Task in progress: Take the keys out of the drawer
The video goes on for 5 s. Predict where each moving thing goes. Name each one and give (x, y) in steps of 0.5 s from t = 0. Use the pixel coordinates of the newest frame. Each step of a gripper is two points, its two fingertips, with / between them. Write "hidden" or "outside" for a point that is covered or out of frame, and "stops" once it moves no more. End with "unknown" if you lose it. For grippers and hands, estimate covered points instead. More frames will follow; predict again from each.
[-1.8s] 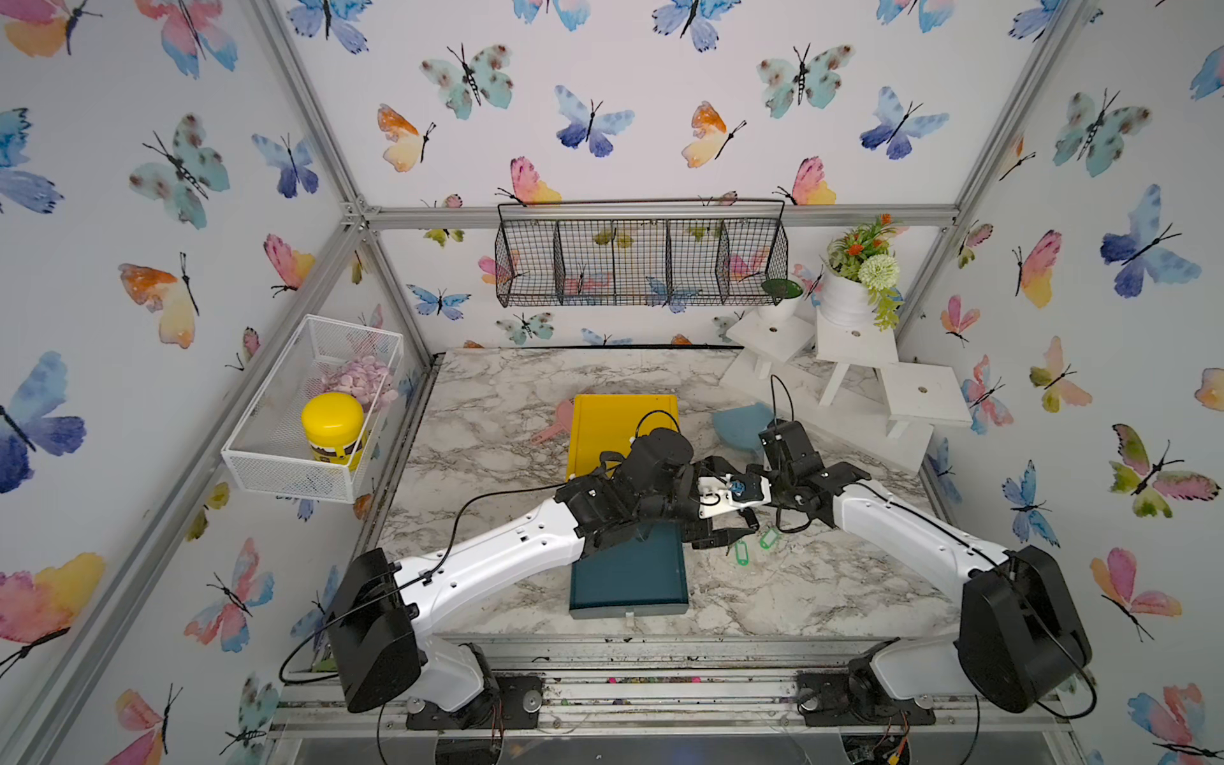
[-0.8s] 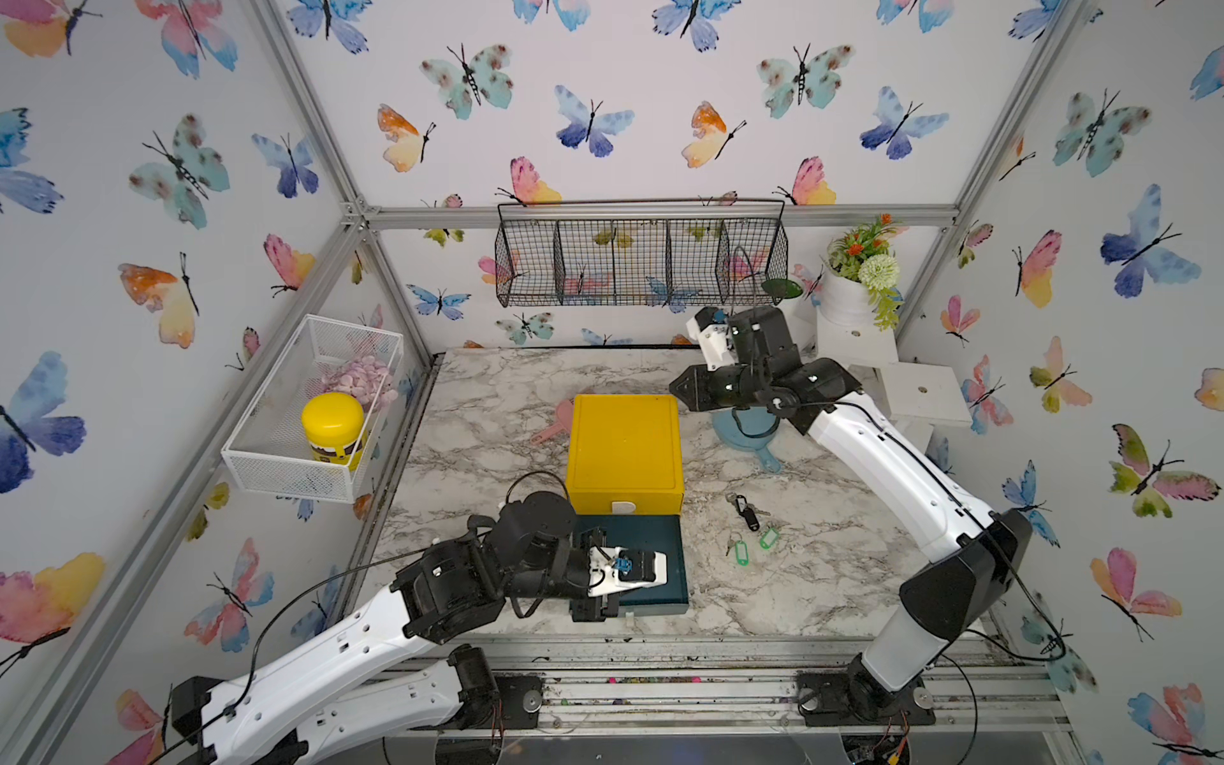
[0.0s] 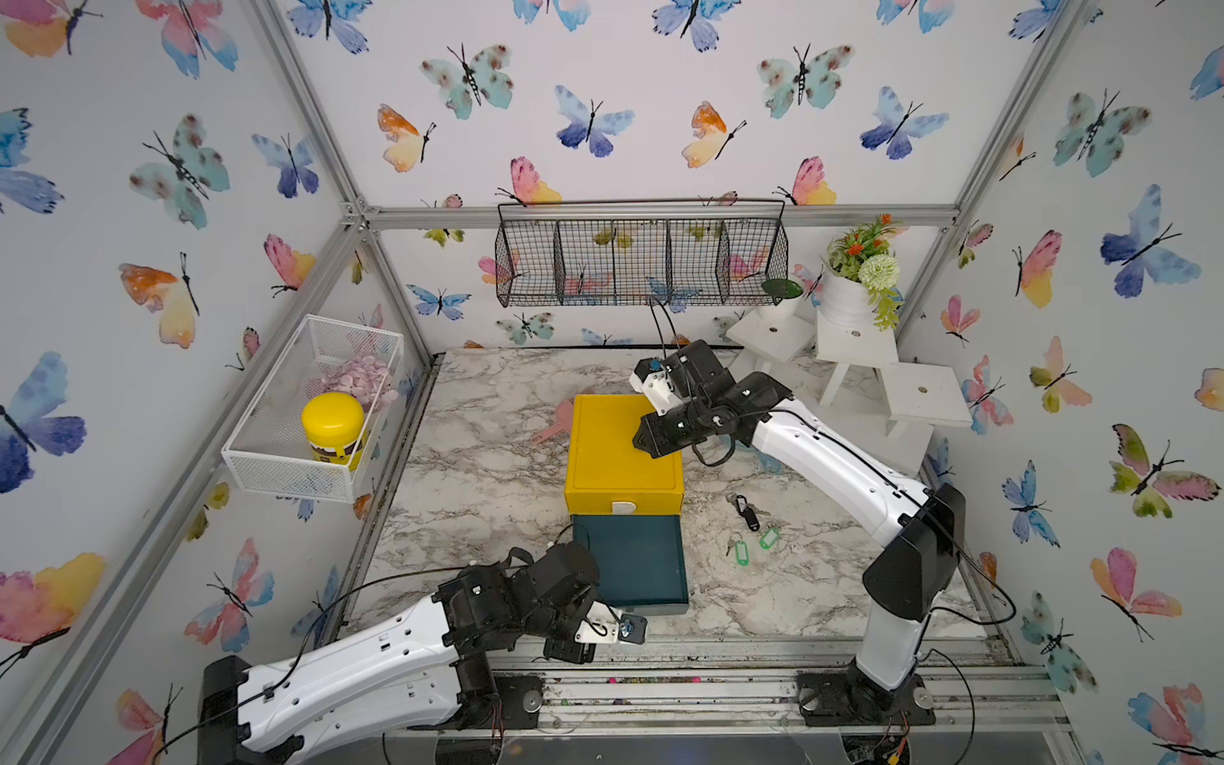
teal drawer: (629, 562) (625, 557) (627, 534) (627, 509) (625, 489) stops
robot's left gripper: (612, 628)/(611, 630) (613, 612)/(612, 613) (626, 587)/(627, 588) (622, 548)/(622, 549) (619, 522)/(625, 535) (615, 519)/(623, 536) (620, 562)/(624, 590) (625, 546)/(631, 572) stops

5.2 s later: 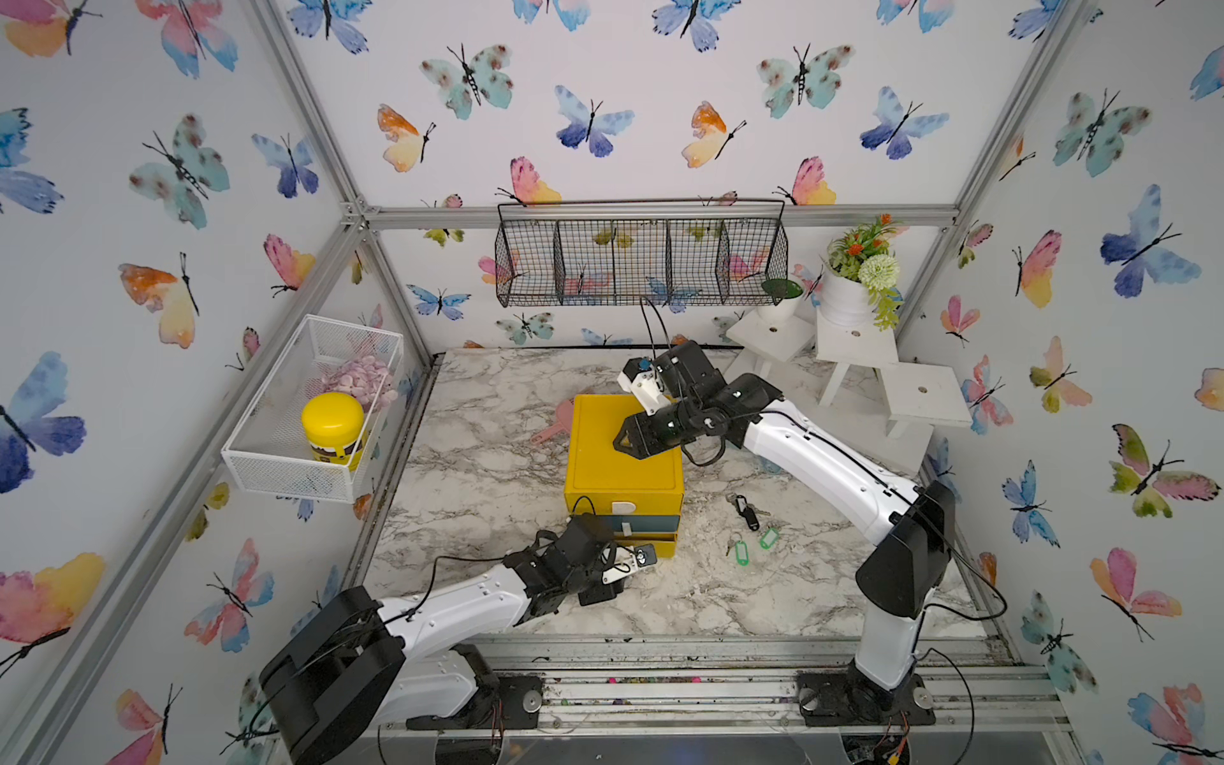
yellow drawer: (624, 513) (624, 537) (624, 557) (624, 557) (624, 559) (624, 570) stops
robot's left gripper: (617, 552)/(623, 577) (618, 592)/(619, 621) (627, 579)/(629, 614) (617, 579)/(618, 613) (607, 594)/(606, 626) (606, 609)/(602, 641) (605, 612)/(600, 645) (616, 548)/(622, 588) (532, 428)/(570, 442) (527, 461)/(563, 452) (530, 508)/(563, 491)
robot's right gripper: (615, 448)/(630, 443) (617, 453)/(632, 448) (617, 454)/(632, 448) (620, 454)/(636, 449) (619, 454)/(635, 449) (619, 454)/(635, 449) (620, 453)/(637, 448) (619, 431)/(634, 426) (665, 460)/(675, 448) (646, 540)/(646, 513) (636, 551)/(632, 524)

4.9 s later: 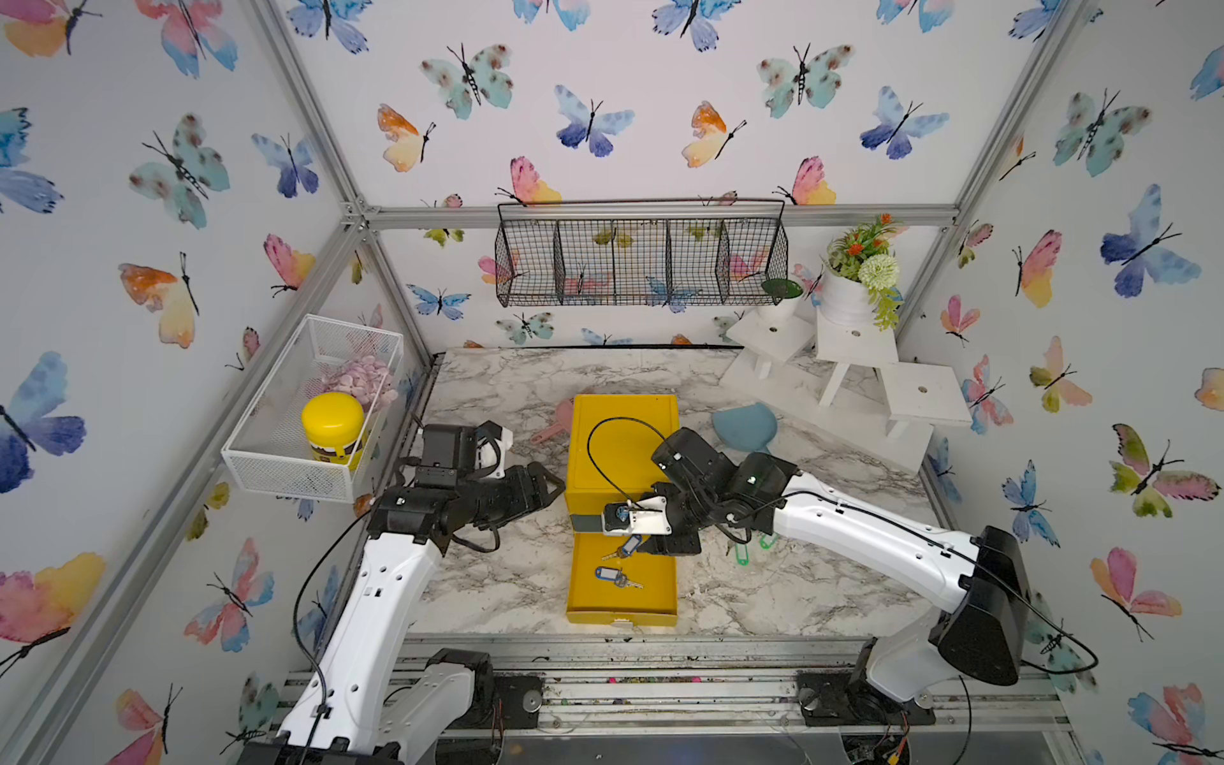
robot's left gripper: (529, 500)/(562, 485) (530, 532)/(561, 512) (530, 540)/(561, 519) (533, 547)/(563, 527) (534, 552)/(564, 531) (535, 554)/(564, 534) (534, 555)/(564, 535) (534, 556)/(564, 536) (534, 556)/(564, 536) (534, 556)/(564, 536) (533, 543)/(562, 524)
robot's right gripper: (639, 551)/(635, 524) (626, 548)/(622, 525) (621, 544)/(616, 523) (624, 575)/(617, 555) (623, 578)/(617, 561) (624, 584)/(618, 568) (623, 584)/(619, 570) (621, 584)/(615, 566) (618, 580)/(615, 571) (619, 577)/(618, 574) (612, 559)/(612, 557)

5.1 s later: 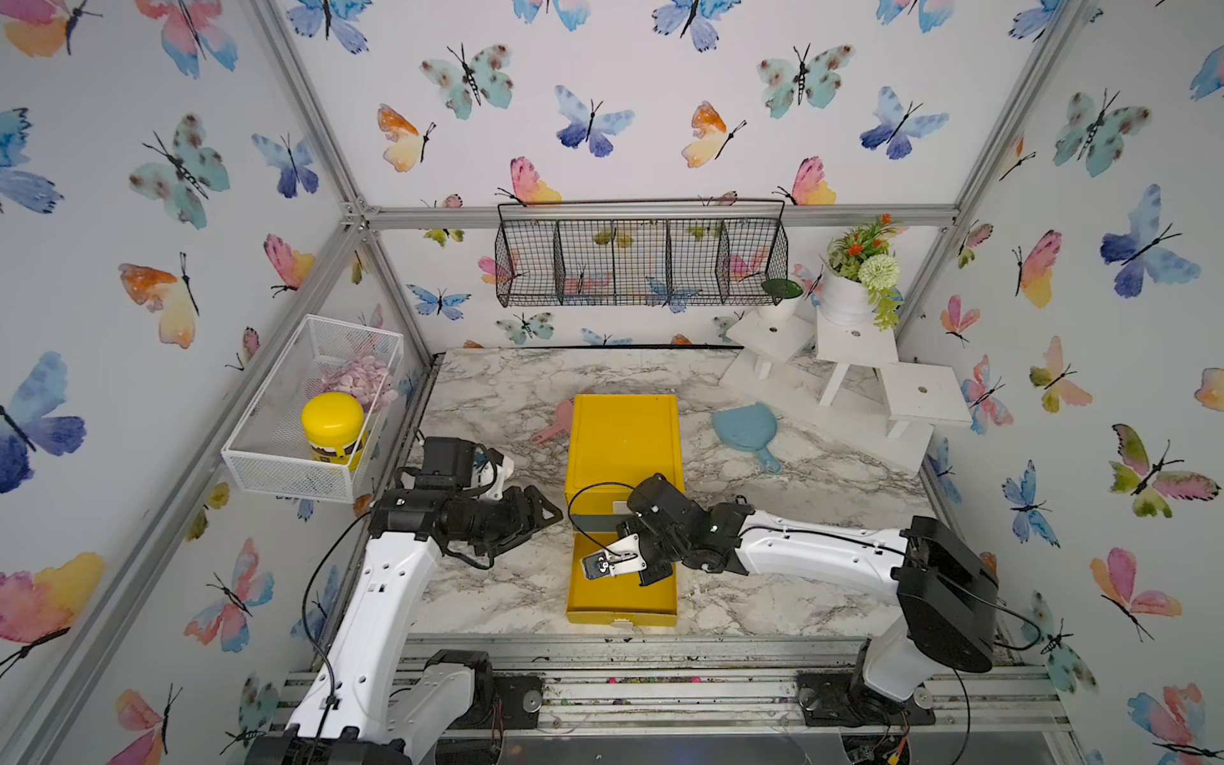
robot's left gripper: (531, 533)/(561, 515) (517, 471)/(548, 460) (571, 439)/(603, 445) (611, 449)/(643, 464) (601, 443)/(635, 458) (591, 443)/(627, 458) (573, 458)/(609, 480) (548, 489)/(578, 530) (543, 520)/(565, 565) (537, 523)/(558, 570) (535, 522)/(555, 569)
robot's right gripper: (611, 557)/(610, 555) (625, 530)/(625, 528) (694, 545)/(694, 544) (696, 567)/(697, 566) (691, 570)/(691, 569) (689, 576)/(692, 564) (679, 536)/(682, 524) (654, 553)/(653, 540) (643, 561)/(643, 547) (634, 557)/(635, 545) (631, 564)/(632, 550)

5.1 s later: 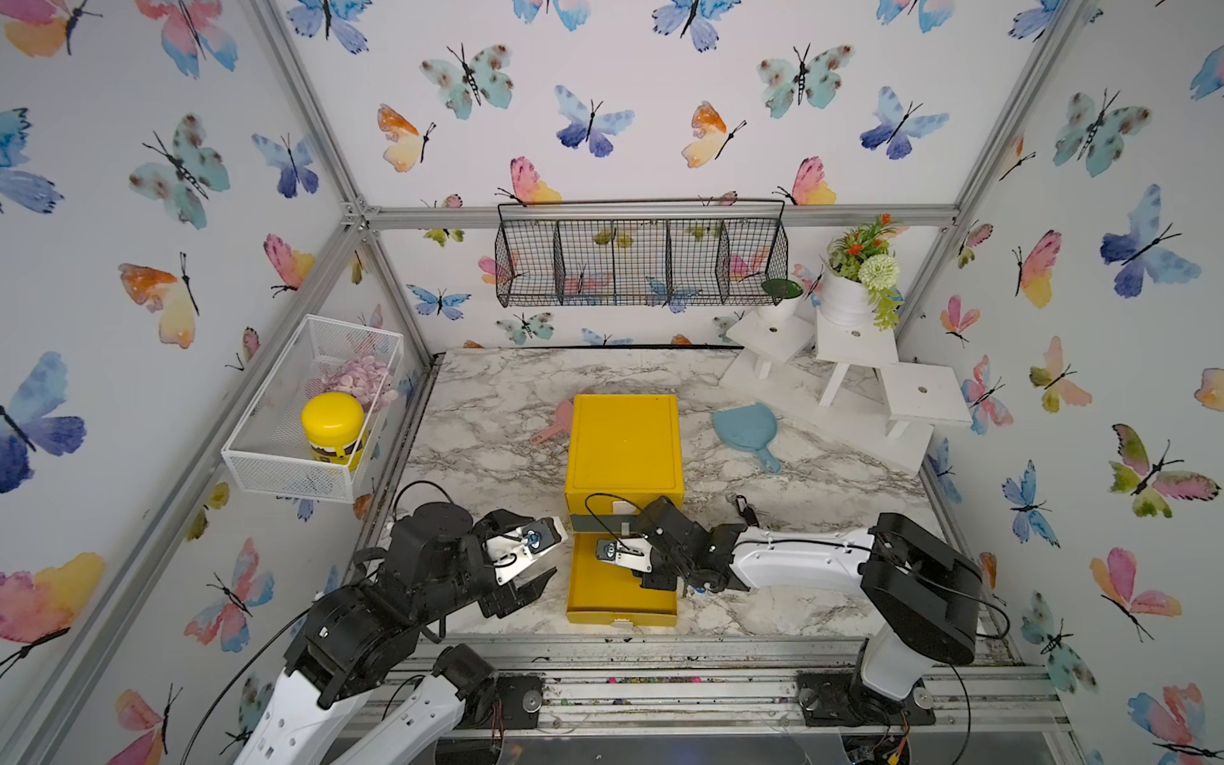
key with blue tag: hidden hidden hidden hidden hidden hidden hidden hidden (702, 562) (716, 554) (711, 535)
robot's left gripper: (533, 522)/(554, 570) (532, 531)/(549, 584) (535, 532)/(550, 586) (538, 531)/(552, 585) (539, 526)/(554, 580) (554, 510)/(565, 564) (587, 493)/(594, 548) (644, 521)/(640, 575) (671, 530)/(663, 583) stops
robot's right gripper: (630, 564)/(632, 550) (624, 561)/(625, 549) (625, 557)/(625, 550) (626, 552)/(626, 550) (623, 542)/(623, 540) (630, 537)/(630, 536) (662, 523)/(663, 522) (691, 546)/(692, 544) (705, 555)/(706, 554) (717, 541)/(718, 540) (723, 526)/(724, 526)

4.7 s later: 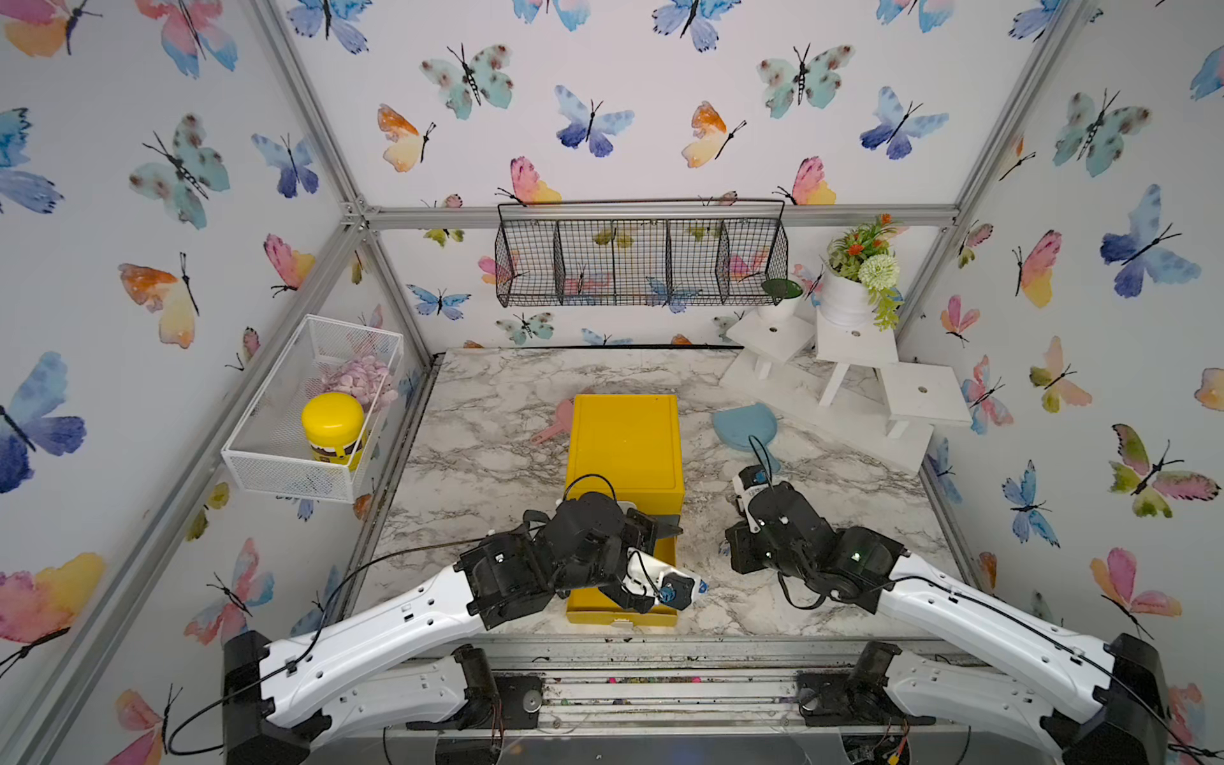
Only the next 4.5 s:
yellow drawer: (624, 576) (624, 576) (624, 576) (624, 576) (624, 576) (624, 576) (624, 576) (624, 576) (624, 562) (624, 548)
key with blue tag: (725, 549) (702, 526) (705, 516) stops
robot's left gripper: (679, 531)/(670, 582) (677, 531)/(668, 582) (661, 524)/(656, 575) (654, 519)/(655, 570) (636, 491)/(667, 530) (580, 545)/(609, 542) (576, 609)/(592, 595) (584, 627)/(585, 626) (590, 620)/(593, 616) (588, 594)/(591, 590)
robot's right gripper: (728, 533)/(729, 533) (708, 516)/(709, 516) (697, 502)/(698, 502) (688, 492)/(699, 493) (686, 439)/(702, 441) (683, 415)/(699, 419) (679, 422)/(696, 428) (675, 422)/(693, 429) (667, 432)/(686, 439) (665, 434)/(684, 441)

